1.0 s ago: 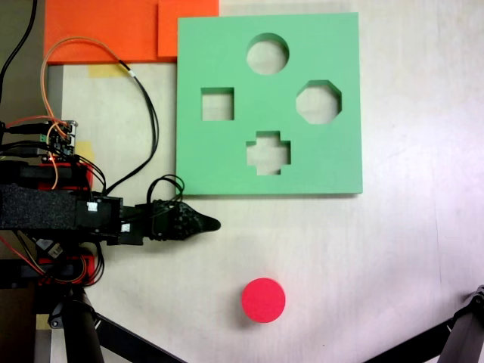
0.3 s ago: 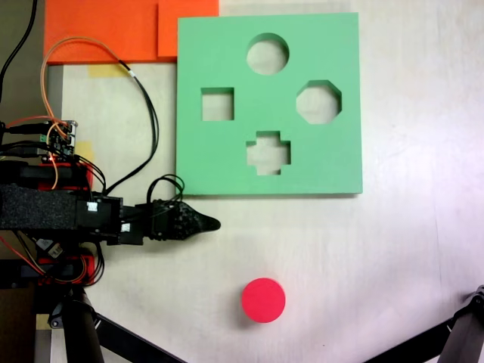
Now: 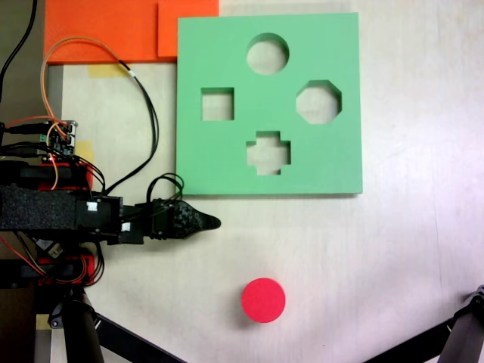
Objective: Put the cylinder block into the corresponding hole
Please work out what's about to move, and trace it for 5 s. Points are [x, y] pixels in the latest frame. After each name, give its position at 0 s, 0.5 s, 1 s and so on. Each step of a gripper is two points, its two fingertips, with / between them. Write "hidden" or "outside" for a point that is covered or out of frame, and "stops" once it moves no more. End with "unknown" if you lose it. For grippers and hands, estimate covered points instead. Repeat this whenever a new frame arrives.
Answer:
red cylinder block: [263, 300] [263, 300] [263, 300] [263, 300] [263, 300] [268, 299] [273, 297] [274, 229] [264, 140] [253, 52] [268, 41]
black robot gripper: [220, 222]/[219, 224] [225, 216]/[210, 262] [224, 239]/[200, 292] [238, 261]/[183, 322] [285, 277]/[230, 337] [290, 280]/[249, 333] [296, 282]/[269, 328] [291, 208]/[279, 260] [271, 119]/[279, 164] [250, 30]/[280, 68] [262, 16]/[294, 54]

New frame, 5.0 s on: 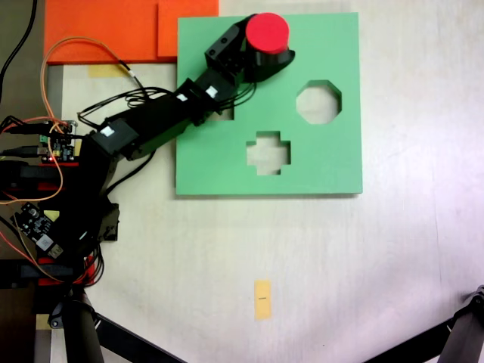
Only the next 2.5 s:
black robot gripper: [262, 16]/[294, 54] [265, 21]/[296, 61] [253, 76]/[267, 102] [241, 130]/[238, 143] [220, 212]/[219, 213] [220, 210]/[219, 212]

